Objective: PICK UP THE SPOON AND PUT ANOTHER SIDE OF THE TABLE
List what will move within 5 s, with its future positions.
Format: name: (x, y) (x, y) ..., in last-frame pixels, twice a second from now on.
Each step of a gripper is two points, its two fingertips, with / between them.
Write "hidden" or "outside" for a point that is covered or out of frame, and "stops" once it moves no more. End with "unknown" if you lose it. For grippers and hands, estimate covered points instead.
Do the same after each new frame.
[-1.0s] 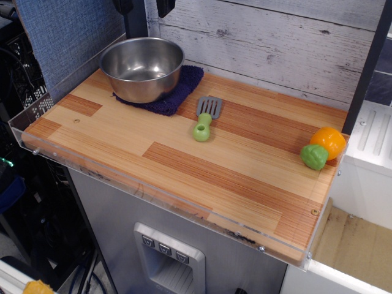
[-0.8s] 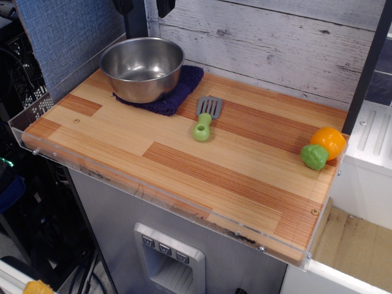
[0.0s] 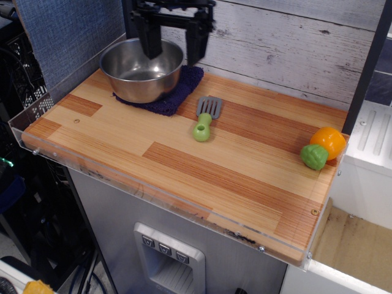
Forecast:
green-handled gray spatula: (206, 118) (206, 118) (206, 118) (206, 118) (206, 118) (208, 120) (186, 103) (112, 71) (65, 78) (63, 95) (71, 100)
black robot gripper: (153, 58)/(192, 64) (167, 81)/(208, 93) (175, 103)/(215, 118) (173, 125)/(210, 140) (179, 132)/(207, 144) (185, 136)/(205, 143) (160, 119)/(179, 125) (88, 90)/(106, 96) (40, 98)/(57, 103) (38, 111)/(54, 117) (46, 114)/(62, 119)

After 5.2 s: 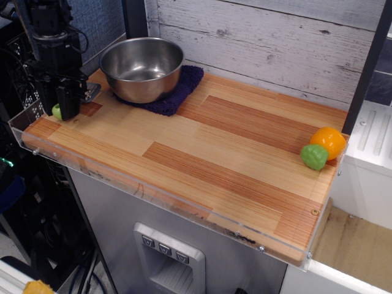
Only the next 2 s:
black robot gripper: (50, 115)/(66, 119) (45, 104)/(70, 115) (44, 81)/(78, 95) (60, 71)/(97, 83) (77, 68)/(116, 81)

